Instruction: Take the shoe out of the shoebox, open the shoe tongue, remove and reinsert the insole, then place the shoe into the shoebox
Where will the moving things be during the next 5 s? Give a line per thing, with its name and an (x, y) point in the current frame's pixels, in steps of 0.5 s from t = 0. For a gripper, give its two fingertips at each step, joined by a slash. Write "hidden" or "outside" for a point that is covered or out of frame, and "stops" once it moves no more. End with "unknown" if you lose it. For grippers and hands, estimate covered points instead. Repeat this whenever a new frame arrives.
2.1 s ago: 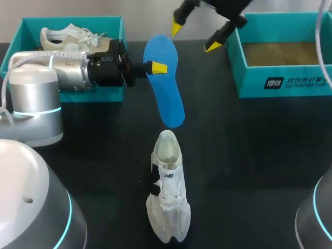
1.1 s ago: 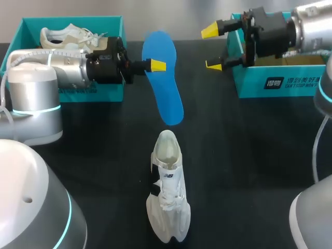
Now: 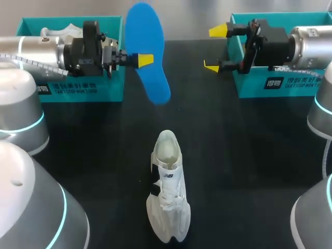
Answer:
black and blue insole: (147, 50) (147, 51) (148, 57) (148, 62) (154, 63) (155, 66) (155, 68) (157, 68) (161, 68) stops
robot's left gripper: (153, 60)/(153, 61) (153, 61)/(154, 63) (148, 62)/(148, 65) (152, 64)/(152, 66) (158, 64)/(158, 65) (159, 66)/(159, 67) (158, 68)/(158, 69) (160, 68)/(160, 70) (164, 68)/(164, 70) (165, 69)/(165, 71) (167, 69)/(167, 70)
robot's right gripper: (208, 39)/(204, 66) (208, 39)/(204, 65) (208, 39)/(204, 65) (208, 39)/(204, 65) (200, 50)/(199, 74) (187, 66)/(187, 86) (182, 68)/(182, 87) (167, 73)/(170, 92) (161, 80)/(163, 87) (159, 82)/(159, 85) (159, 81)/(160, 86)

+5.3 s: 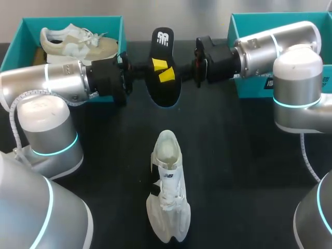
black and blue insole: (163, 69) (168, 70) (171, 67) (172, 65) (174, 75) (174, 82) (174, 90) (174, 95) (173, 101) (173, 104) (171, 104)
robot's left gripper: (166, 69)/(166, 70) (159, 68)/(159, 82) (143, 72)/(138, 101) (139, 76)/(134, 106) (139, 102)/(131, 133) (140, 108)/(133, 139) (137, 127)/(136, 154) (138, 130)/(139, 156) (143, 140)/(143, 167) (142, 143)/(142, 171) (144, 148)/(144, 175)
robot's right gripper: (160, 83)/(160, 84) (165, 84)/(165, 85) (169, 84)/(169, 84) (169, 82)/(169, 83) (171, 96)/(171, 96) (171, 101)/(171, 101) (169, 113)/(169, 113) (168, 114)/(168, 113) (169, 123)/(169, 122) (168, 127)/(168, 126) (167, 127)/(167, 126)

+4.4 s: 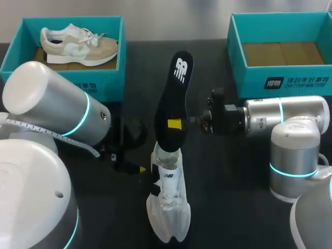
black and blue insole: (173, 104) (171, 104) (170, 105) (171, 107) (171, 108) (170, 110) (169, 114) (169, 117) (169, 124) (168, 134) (167, 140)
robot's left gripper: (142, 143)/(143, 171) (144, 148)/(144, 175) (146, 147)/(147, 174) (149, 145)/(150, 172) stops
robot's right gripper: (168, 127)/(168, 126) (167, 127)/(167, 127) (164, 128)/(165, 128) (165, 131)/(165, 130) (166, 132)/(166, 131) (166, 133)/(166, 133) (163, 136)/(163, 136) (166, 141)/(166, 140) (166, 146)/(166, 145) (166, 156)/(166, 155) (164, 166)/(164, 165)

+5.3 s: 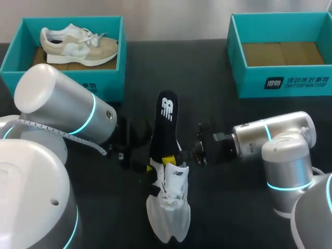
black and blue insole: (165, 140) (168, 139) (168, 139) (168, 139) (167, 143) (167, 152) (167, 159) (168, 158) (168, 160) (168, 171) (167, 171)
robot's right gripper: (163, 165)/(163, 164) (163, 163)/(163, 160) (162, 158)/(162, 153) (160, 148)/(161, 143) (157, 149)/(157, 148) (160, 162)/(160, 162) (159, 165)/(159, 165) (158, 159)/(159, 154) (158, 150)/(159, 149) (159, 165)/(159, 164) (156, 163)/(157, 160)

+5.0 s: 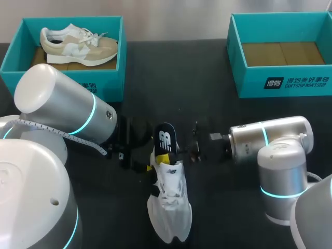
black and blue insole: (167, 171) (168, 171) (168, 174) (168, 179) (168, 184) (168, 186) (169, 188) (169, 189) (169, 190) (169, 191) (167, 185)
robot's right gripper: (156, 163)/(157, 160) (157, 152)/(158, 149) (159, 153)/(160, 153) (158, 166)/(158, 165) (157, 157)/(159, 153) (162, 155)/(162, 154) (160, 164)/(160, 164) (159, 157)/(162, 152) (160, 161)/(160, 160) (158, 163)/(160, 161) (156, 157)/(162, 146)

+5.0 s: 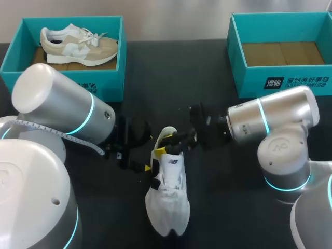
robot's left gripper: (149, 143)/(148, 170) (146, 141)/(145, 169) (141, 138)/(139, 166) (132, 131)/(127, 159) (116, 117)/(105, 144) (88, 97)/(74, 123) (83, 93)/(69, 118) stops
robot's right gripper: (156, 157)/(162, 146) (156, 158)/(164, 147) (160, 156)/(171, 145) (172, 145)/(182, 134) (175, 122)/(190, 115) (172, 112)/(183, 109) (173, 118)/(173, 118) (162, 126)/(162, 126) (146, 135)/(146, 135) (151, 148)/(151, 148) (163, 155)/(163, 155)

